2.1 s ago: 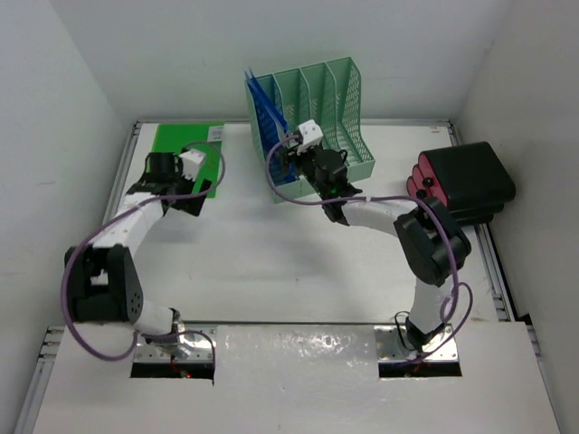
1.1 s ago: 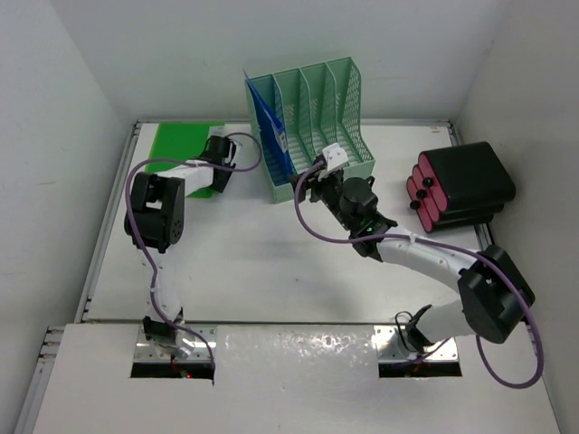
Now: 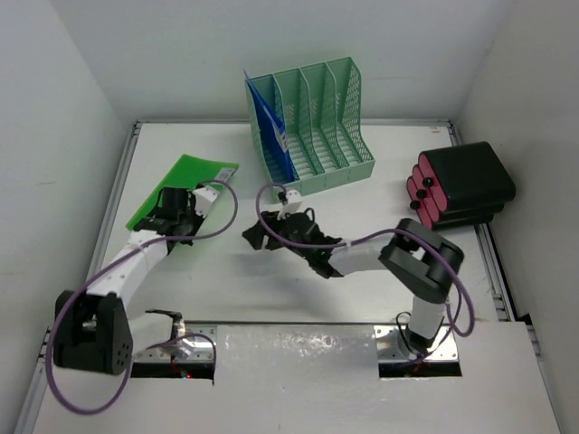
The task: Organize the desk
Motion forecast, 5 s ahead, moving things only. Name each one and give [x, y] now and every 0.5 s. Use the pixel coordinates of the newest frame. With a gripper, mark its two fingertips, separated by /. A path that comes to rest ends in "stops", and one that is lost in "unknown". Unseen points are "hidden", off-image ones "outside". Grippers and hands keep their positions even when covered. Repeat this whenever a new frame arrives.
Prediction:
green folder: [184, 200] [181, 216] [185, 222] [197, 231] [244, 232] [347, 193] [351, 127] [315, 102] [294, 108] [290, 108] [289, 104]
robot's left gripper: [189, 231]/[190, 232] [185, 253]/[185, 254] [185, 261]/[186, 261] [156, 216]/[186, 237] [140, 195]/[179, 209] [151, 198]/[187, 209] stops
robot's right gripper: [243, 233]/[259, 229] [209, 230]/[223, 236] [200, 220]/[202, 222] [217, 224]/[219, 225] [256, 230]/[258, 227] [362, 199]/[366, 197] [358, 121]/[362, 120] [315, 100]/[318, 98] [299, 106]/[302, 105] [299, 108]/[303, 107] [300, 112]/[303, 111]

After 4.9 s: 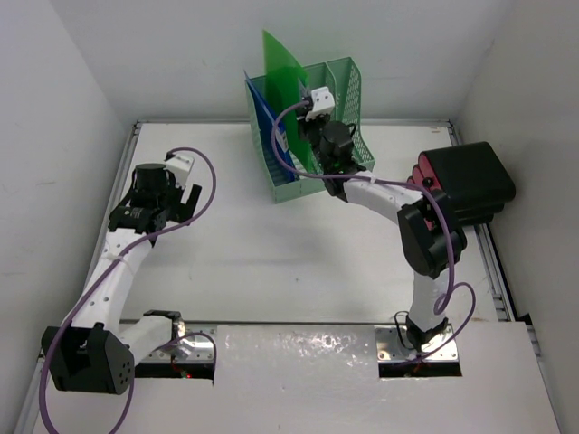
green folder: [289, 103] [290, 105] [300, 105] [313, 94] [324, 83] [329, 77] [344, 71] [320, 92] [309, 102] [309, 106] [310, 111]
blue folder: [272, 129] [273, 129] [275, 131] [282, 134] [284, 135] [284, 135] [284, 135] [284, 135] [284, 134] [280, 130] [278, 128]
robot's right gripper: [299, 108]/[302, 107] [301, 115]/[304, 114] [312, 124]/[315, 123] [325, 110]/[328, 109] [336, 98]/[340, 97] [339, 94]/[343, 93] [349, 86]/[352, 85] [324, 103]/[327, 102] [314, 113]/[317, 112] [314, 118]/[317, 117] [316, 129]/[319, 128]

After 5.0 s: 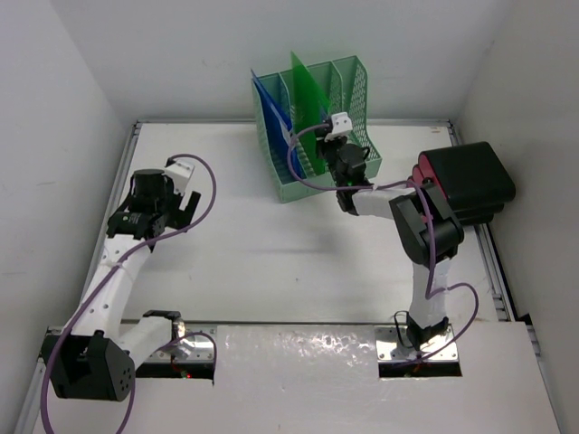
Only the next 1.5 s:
robot's left gripper: [149, 202]/[183, 215] [147, 204]/[182, 217] [137, 252]/[171, 264] [128, 250]/[164, 258]
robot's right gripper: [316, 129]/[319, 129] [324, 136]/[356, 130] [361, 249]/[393, 248] [359, 265]/[388, 263]

